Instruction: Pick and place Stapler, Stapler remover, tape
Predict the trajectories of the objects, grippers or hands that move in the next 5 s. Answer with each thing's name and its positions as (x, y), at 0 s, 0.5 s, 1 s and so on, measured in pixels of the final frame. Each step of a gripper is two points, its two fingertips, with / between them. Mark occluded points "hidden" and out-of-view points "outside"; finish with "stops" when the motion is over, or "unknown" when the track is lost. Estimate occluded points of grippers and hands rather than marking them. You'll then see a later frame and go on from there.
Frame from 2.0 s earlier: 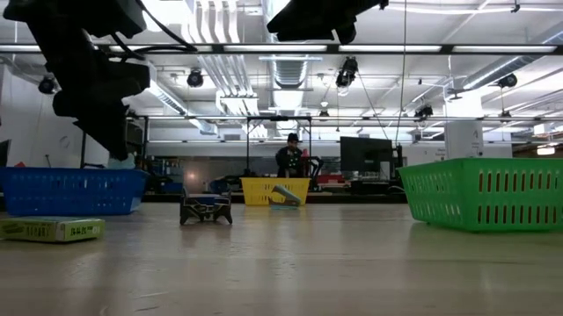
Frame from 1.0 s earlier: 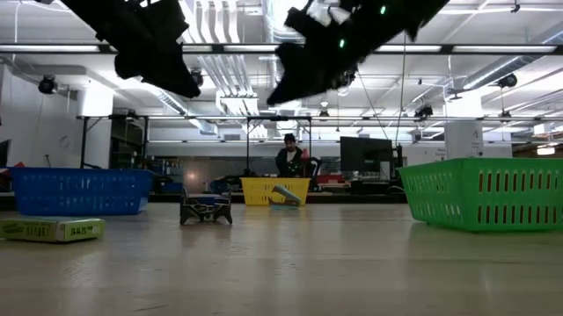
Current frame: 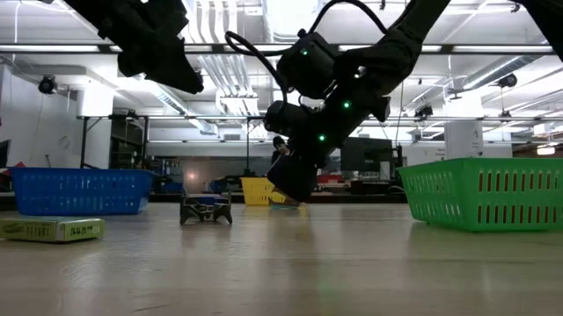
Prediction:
teal stapler: (284, 197) (284, 197) (283, 196) (281, 194) (279, 191) (266, 88) (262, 11) (259, 10) (252, 16) (252, 11) (248, 10)
robot's left gripper: (193, 83)/(198, 81) (193, 83)/(198, 81) (193, 83)/(198, 81) (193, 83)/(198, 81) (193, 83)/(198, 82) (203, 80)/(205, 78) (226, 20)/(222, 14) (229, 1)/outside outside outside outside
robot's right gripper: (278, 185)/(283, 177) (277, 188)/(281, 183) (281, 189)/(283, 186) (280, 189)/(281, 187) (276, 179)/(276, 179) (268, 82)/(268, 82) (272, 0)/(272, 0) outside (262, 4)/(262, 4) outside outside

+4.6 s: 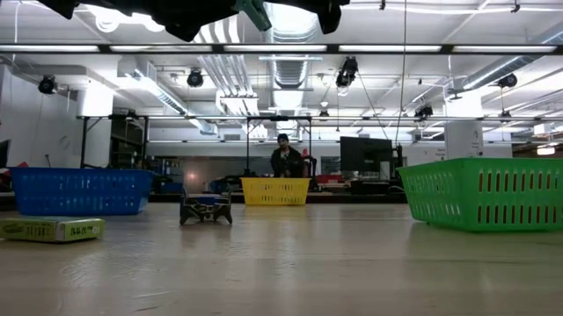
teal stapler: (252, 10) (247, 10) (242, 11) (204, 63) (143, 140) hidden hidden hidden hidden hidden hidden
robot's left gripper: outside outside outside (188, 50)/(188, 50) (129, 127)/(129, 127) (111, 145)/(111, 145) (126, 134)/(130, 133) (188, 74)/(190, 72) (203, 50)/(204, 47) stops
robot's right gripper: outside outside outside (264, 3)/(267, 15) (268, 21)/(273, 32) (269, 24)/(273, 33) (269, 25)/(272, 33) (250, 87)/(254, 95) (223, 163)/(237, 172) (224, 178)/(236, 185) (227, 185)/(234, 190)

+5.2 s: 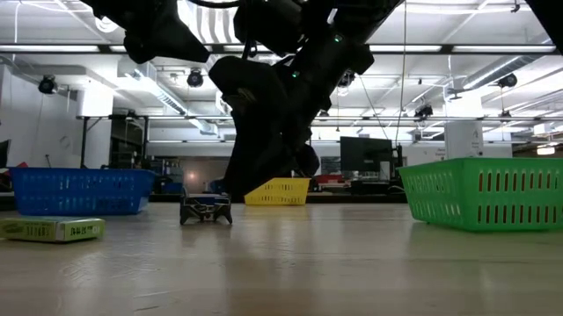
black staple remover: (206, 209) (208, 208) (212, 206) (219, 186) (226, 166) (234, 130) (241, 98) (242, 100) stops
robot's left gripper: (203, 50)/(204, 47) (203, 54)/(204, 51) (201, 60)/(202, 58) (201, 60)/(202, 58) (201, 60)/(202, 58) (208, 38)/(206, 34) (225, 38)/(222, 35) (234, 54)/(231, 52) (237, 68)/(228, 64) (239, 74)/(232, 72) (237, 74)/(236, 74)
robot's right gripper: (227, 189)/(233, 193) (225, 189)/(228, 190) (230, 194)/(230, 194) (224, 183)/(224, 183) (233, 150)/(233, 150) (258, 95)/(258, 95) (255, 83)/(255, 83) (256, 84)/(256, 84) (256, 84)/(256, 84) (254, 83)/(254, 83) (251, 81)/(251, 81)

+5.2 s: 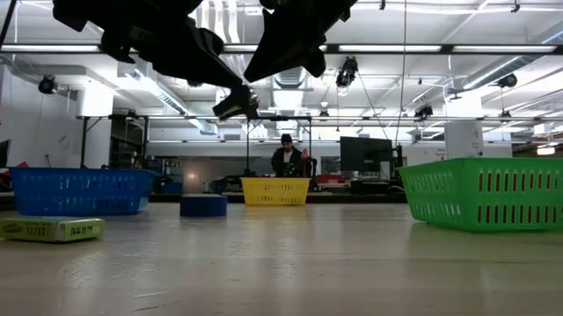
black staple remover: (237, 104) (186, 126) hidden hidden hidden hidden hidden hidden hidden hidden hidden
green staple box: (51, 229) (51, 229) (51, 229) (51, 229) (51, 229) (51, 229) (52, 228) (55, 225) (58, 221) (72, 217) (131, 215)
robot's left gripper: (237, 73)/(237, 73) (194, 103)/(194, 103) (120, 136)/(120, 136) (119, 147)/(120, 147) (154, 122)/(158, 124) (141, 97)/(126, 91) (96, 136)/(66, 127) (68, 206)/(12, 204) (67, 216)/(1, 216) (67, 206)/(56, 206) (199, 112)/(199, 112)
robot's right gripper: (248, 78)/(249, 78) (267, 96)/(267, 96) (273, 106)/(273, 106) (273, 107)/(274, 107) (275, 111)/(275, 111) (293, 115)/(293, 115) (294, 113)/(294, 113) (296, 115)/(296, 115) (296, 115)/(296, 115) (296, 115)/(296, 115) (305, 85)/(305, 85)

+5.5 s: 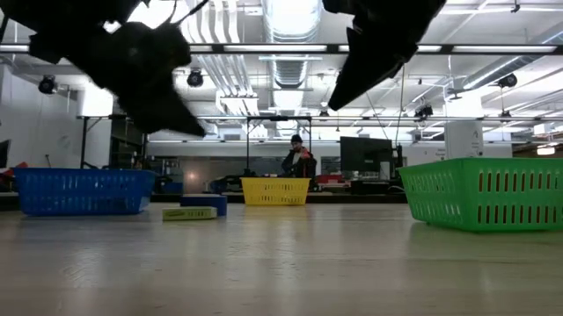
green staple box: (189, 213) (189, 213) (189, 213) (186, 208) (221, 150) (247, 121) (252, 132) (268, 168) hidden hidden hidden
robot's left gripper: (204, 123)/(204, 119) (183, 189)/(180, 189) (192, 213)/(192, 220) (194, 205)/(193, 208) (226, 143)/(228, 142) (249, 113)/(255, 111) (251, 127)/(258, 125) (266, 163)/(273, 162) (261, 168)/(272, 167) (255, 127)/(264, 122) (181, 47)/(161, 19)
robot's right gripper: (332, 107)/(332, 107) (326, 104)/(326, 104) (325, 104)/(325, 104) (325, 104)/(325, 104) (324, 103)/(324, 103) (326, 107)/(326, 107) (326, 111)/(326, 111) (326, 111)/(326, 111) (326, 110)/(326, 110) (328, 114)/(328, 114) (320, 108)/(320, 108)

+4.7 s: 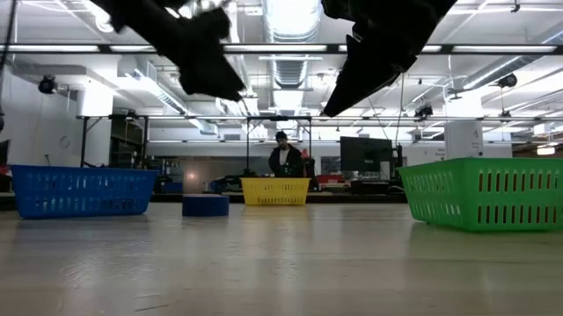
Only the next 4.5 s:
green staple box: hidden hidden hidden hidden hidden hidden (60, 206) (215, 123) (239, 137) (262, 153)
robot's left gripper: (239, 95)/(243, 85) (138, 31)/outside outside outside outside outside (57, 190)/(26, 199) (212, 111)/(213, 117) (250, 119)/(256, 118) (258, 150)/(265, 150)
robot's right gripper: (328, 115)/(328, 115) (316, 108)/(316, 108) (314, 109)/(314, 109) (308, 108)/(308, 108) (300, 101)/(300, 101) (297, 98)/(297, 98) (296, 95)/(296, 95) (309, 40)/(309, 40) (319, 45)/(319, 45) (340, 51)/(340, 51)

